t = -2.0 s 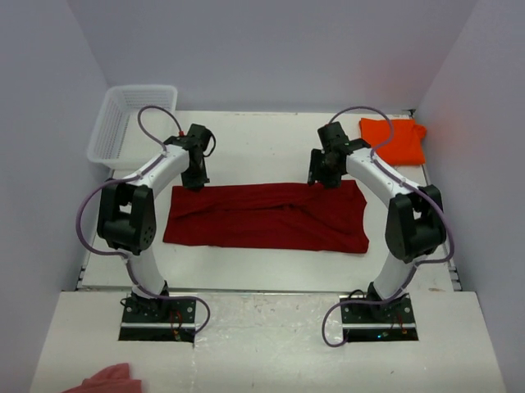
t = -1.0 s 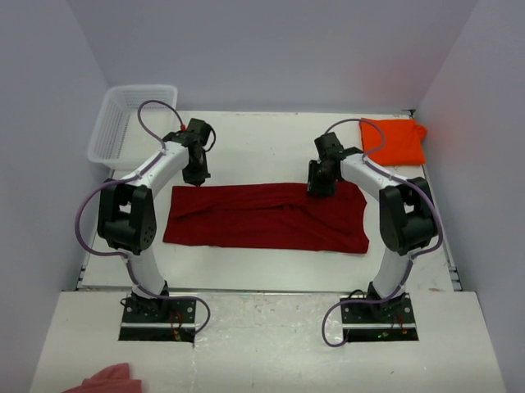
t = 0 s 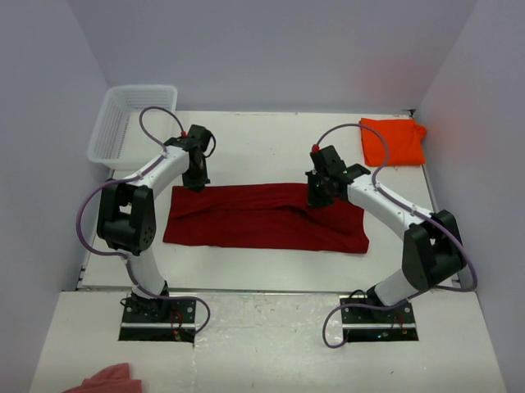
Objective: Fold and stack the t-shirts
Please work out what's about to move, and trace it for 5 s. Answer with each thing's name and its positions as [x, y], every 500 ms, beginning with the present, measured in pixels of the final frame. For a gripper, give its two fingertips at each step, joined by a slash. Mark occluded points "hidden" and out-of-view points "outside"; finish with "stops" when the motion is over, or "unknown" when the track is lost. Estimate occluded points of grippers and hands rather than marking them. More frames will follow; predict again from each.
robot's left gripper: [199, 191]/[199, 191] [199, 191]/[199, 191] [198, 194]/[198, 194] [198, 200]/[198, 200] [198, 201]/[198, 201] [198, 198]/[198, 198] [198, 201]/[198, 201] [197, 201]/[197, 201] [198, 202]/[198, 202] [197, 203]/[197, 203] [192, 201]/[192, 201]
robot's right gripper: [308, 205]/[308, 205] [302, 235]/[303, 235] [296, 229]/[312, 228] [319, 211]/[319, 211] [322, 239]/[322, 239] [324, 232]/[324, 232] [350, 203]/[350, 203] [355, 199]/[360, 201] [351, 193]/[354, 194] [359, 188]/[359, 188] [359, 182]/[360, 182]

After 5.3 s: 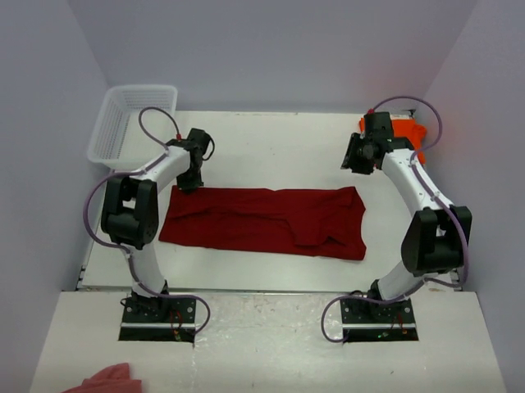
dark red t-shirt: [267, 221] [267, 221] [267, 221] [262, 213] [250, 191] [237, 183] [237, 183] [237, 183] [238, 183] [246, 191] [259, 190]
robot's left gripper: [187, 193]/[187, 193] [243, 167]/[243, 167] [309, 202]/[309, 202] [315, 204]/[315, 204] [287, 166]/[287, 166] [269, 140]/[269, 140] [210, 78]/[210, 78] [178, 147]/[178, 147] [171, 139]/[171, 139] [188, 151]/[188, 151] [214, 165]/[214, 165]
robot's right gripper: [343, 167]/[351, 170] [334, 196]/[334, 196] [338, 197]/[338, 197] [333, 204]/[333, 204] [317, 215]/[317, 215] [286, 221]/[286, 221] [230, 209]/[230, 209] [201, 227]/[201, 227] [206, 238]/[206, 238] [237, 242]/[237, 242] [267, 239]/[267, 239]

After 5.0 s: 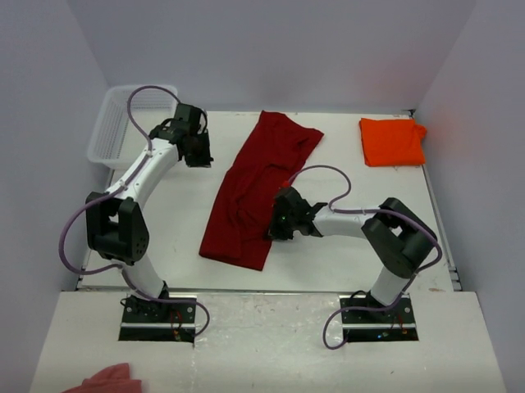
dark red t-shirt: [258, 189] [266, 196] [269, 198] [270, 197] [267, 195] [268, 194] stops
robot's left gripper: [211, 165]/[211, 165] [267, 156]/[267, 156] [276, 163]/[276, 163] [272, 155]/[272, 155] [269, 153]/[269, 153] [266, 153]/[266, 153] [237, 198]/[237, 198] [239, 227]/[240, 227] [240, 236]/[242, 236] [239, 238]/[242, 237] [238, 244]/[242, 244]
robot's right gripper: [266, 238]/[266, 238] [281, 249]/[281, 249] [284, 252]/[284, 252] [286, 255]/[286, 255] [285, 250]/[285, 250] [292, 239]/[300, 239] [294, 242]/[309, 241] [296, 261]/[313, 263] [291, 265]/[304, 268] [288, 263]/[294, 265] [294, 267]/[294, 267]

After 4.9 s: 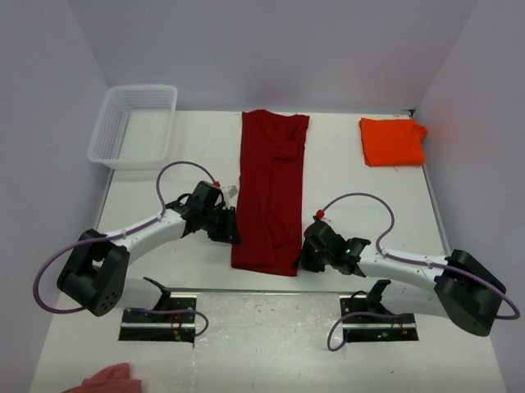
dark red t-shirt: [271, 193] [271, 193] [271, 193] [271, 193] [270, 196] [269, 202] [269, 202] [270, 204] [273, 186] [272, 177] [272, 172]
robot's left gripper: [238, 242]/[241, 242] [228, 248]/[240, 248] [227, 259]/[239, 259] [235, 265]/[239, 264] [232, 271]/[232, 271] [230, 277]/[230, 277] [229, 276]/[229, 276] [229, 274]/[229, 274] [249, 225]/[249, 225] [240, 192]/[240, 192] [246, 174]/[246, 174]
robot's right gripper: [293, 266]/[293, 266] [294, 267]/[294, 267] [295, 267]/[295, 267] [295, 268]/[295, 268] [297, 269]/[297, 269] [304, 277]/[304, 277] [305, 269]/[305, 269] [303, 279]/[303, 279] [308, 234]/[308, 234] [302, 189]/[302, 189] [299, 174]/[299, 174]

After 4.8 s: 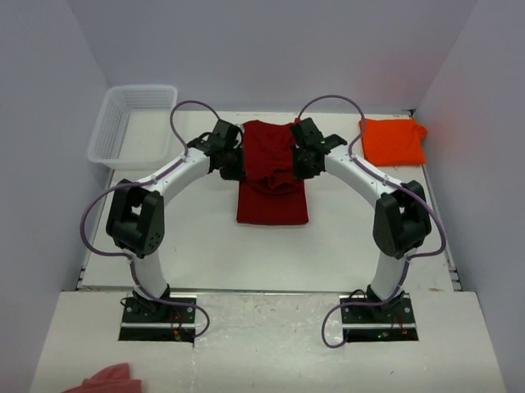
dark red t-shirt: [272, 174] [272, 170] [272, 170] [272, 169] [272, 169] [270, 169] [265, 170] [264, 189] [262, 201] stops
robot's left gripper: [245, 179]/[245, 179] [245, 169]/[245, 169] [246, 169]/[246, 169] [235, 140]/[244, 139] [271, 180]/[271, 180] [280, 172]/[280, 172] [269, 175]/[269, 175] [266, 193]/[266, 193] [268, 208]/[268, 208] [263, 194]/[263, 194] [240, 209]/[240, 209]
robot's right gripper: [298, 178]/[298, 178] [301, 169]/[301, 169] [299, 170]/[299, 170] [309, 141]/[329, 141] [283, 180]/[283, 180] [276, 206]/[276, 206] [277, 211]/[277, 211] [270, 232]/[270, 232] [283, 247]/[283, 247] [288, 236]/[307, 234] [301, 242]/[318, 243]

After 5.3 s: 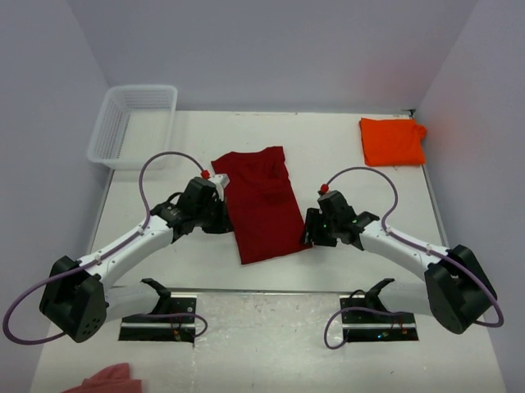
dark red t-shirt: [261, 205] [261, 205] [261, 205] [259, 206] [258, 207] [258, 208] [258, 209] [260, 217] [261, 220] [262, 212] [262, 202]
robot's left gripper: [233, 228]/[233, 228] [232, 234]/[232, 234] [229, 244]/[229, 244] [226, 254]/[235, 253] [225, 262]/[235, 261] [231, 261]/[240, 259] [233, 262]/[233, 262] [227, 265]/[227, 265] [222, 273]/[222, 273] [228, 239]/[228, 239] [244, 182]/[244, 182]
robot's right gripper: [301, 241]/[312, 242] [302, 246]/[311, 248] [307, 247]/[307, 247] [299, 252]/[299, 252] [296, 252]/[296, 252] [294, 255]/[294, 255] [294, 256]/[294, 256] [291, 268]/[291, 268] [291, 283]/[291, 283] [289, 263]/[289, 263] [300, 203]/[300, 203]

